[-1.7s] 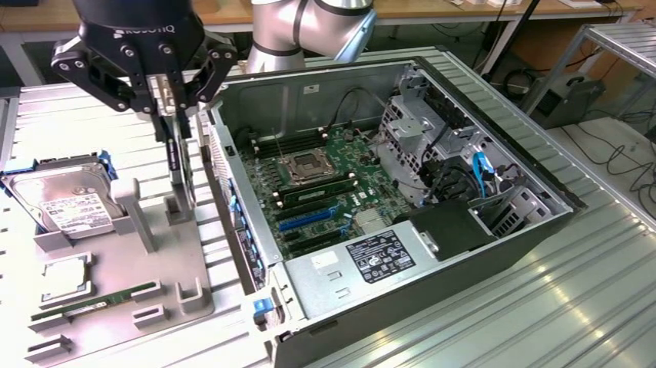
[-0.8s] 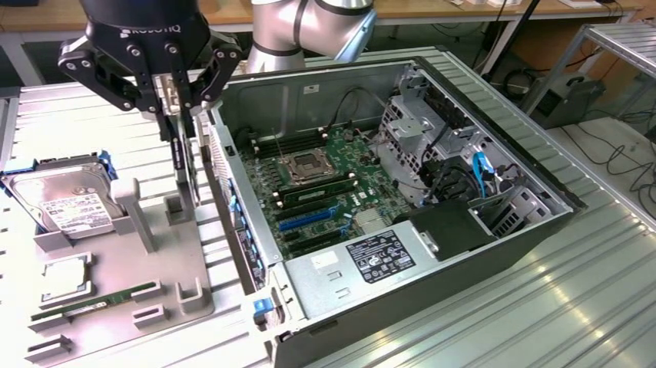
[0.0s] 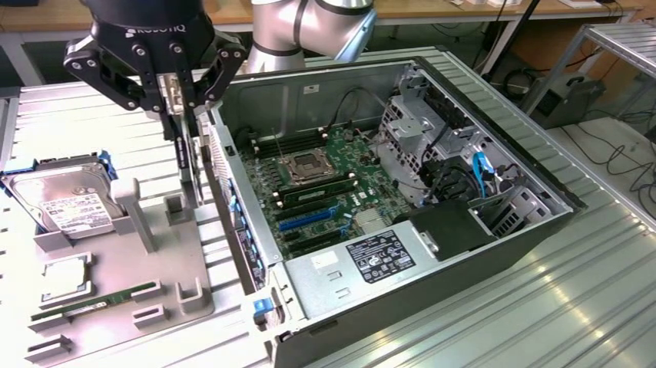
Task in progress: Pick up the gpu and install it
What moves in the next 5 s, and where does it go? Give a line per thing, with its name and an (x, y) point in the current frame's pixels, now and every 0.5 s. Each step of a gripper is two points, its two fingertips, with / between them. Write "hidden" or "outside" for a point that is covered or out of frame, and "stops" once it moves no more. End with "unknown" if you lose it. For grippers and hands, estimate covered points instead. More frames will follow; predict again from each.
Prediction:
graphics card: (184, 142) (187, 142) (190, 142) (192, 141) (195, 141) (197, 141) (200, 140) (204, 140) (208, 139) (211, 139) (214, 139)
gripper: (192, 129)/(175, 131) (195, 128)/(177, 131) (197, 128)/(179, 130) (199, 128)/(182, 130) (202, 127)/(185, 129) (205, 127)/(188, 129) (207, 126)/(190, 128) (210, 126)/(194, 128) (214, 125)/(197, 128) (217, 125)/(200, 127) (220, 124)/(203, 127)

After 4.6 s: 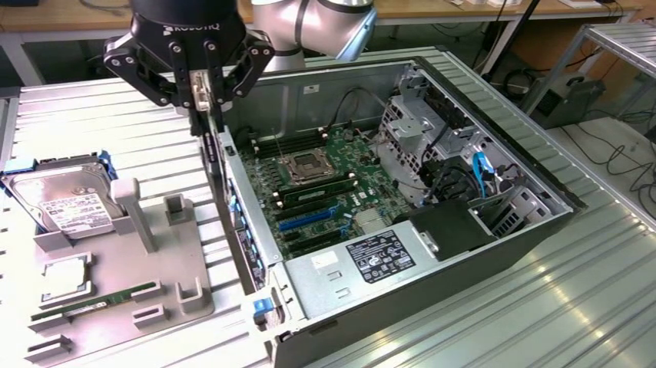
graphics card: (212, 139) (215, 138) (217, 138) (220, 137) (223, 137) (226, 137) (229, 136) (232, 136) (235, 136) (238, 135) (241, 135)
gripper: (217, 125)/(201, 127) (220, 124)/(204, 126) (223, 124)/(206, 126) (226, 123)/(209, 126) (229, 123)/(212, 125) (232, 123)/(215, 125) (234, 122)/(218, 124) (237, 122)/(221, 124) (240, 121)/(224, 123) (242, 121)/(227, 123) (245, 120)/(229, 123)

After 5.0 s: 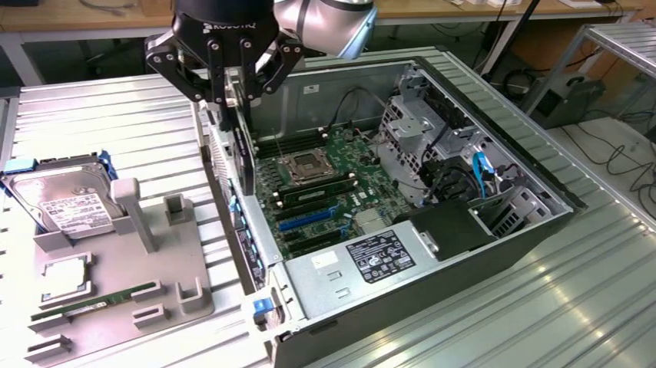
graphics card: (241, 135) (244, 135) (247, 134) (251, 134) (254, 133) (257, 133) (261, 133) (264, 132) (268, 132) (273, 132) (278, 131)
gripper: (245, 120)/(229, 123) (248, 120)/(233, 122) (252, 119)/(236, 122) (254, 119)/(239, 121) (258, 119)/(243, 121) (261, 118)/(246, 120) (264, 118)/(249, 120) (267, 117)/(252, 119) (270, 117)/(255, 119) (274, 116)/(260, 118) (279, 116)/(265, 118)

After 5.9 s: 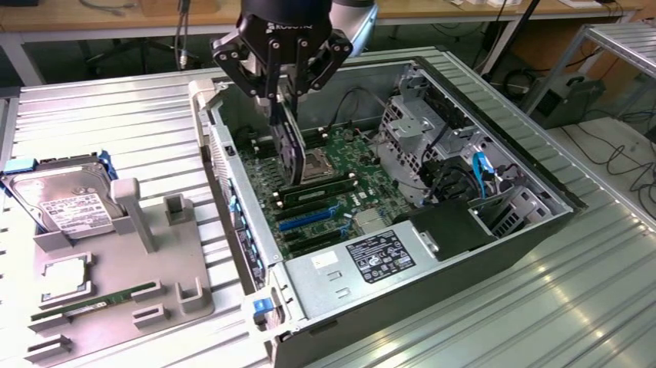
graphics card: (288, 130) (294, 129) (300, 129) (304, 128) (309, 128) (313, 127) (318, 126) (323, 126) (328, 125) (334, 125) (339, 124)
gripper: (289, 116)/(275, 117) (295, 115)/(281, 117) (301, 114)/(287, 116) (305, 114)/(292, 115) (309, 113)/(296, 115) (313, 113)/(300, 115) (317, 113)/(304, 115) (322, 112)/(309, 114) (327, 112)/(315, 113) (334, 111)/(322, 113) (340, 111)/(328, 112)

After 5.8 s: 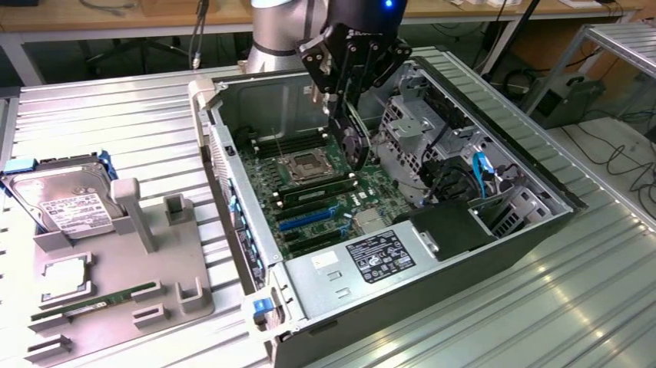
graphics card: (348, 123) (356, 122) (361, 121) (366, 121) (369, 120) stops
gripper: (350, 110)/(338, 112) (357, 110)/(345, 111) (361, 109)/(350, 111) (367, 109)/(356, 111) (371, 109)/(360, 111) (374, 110)/(363, 111) stops

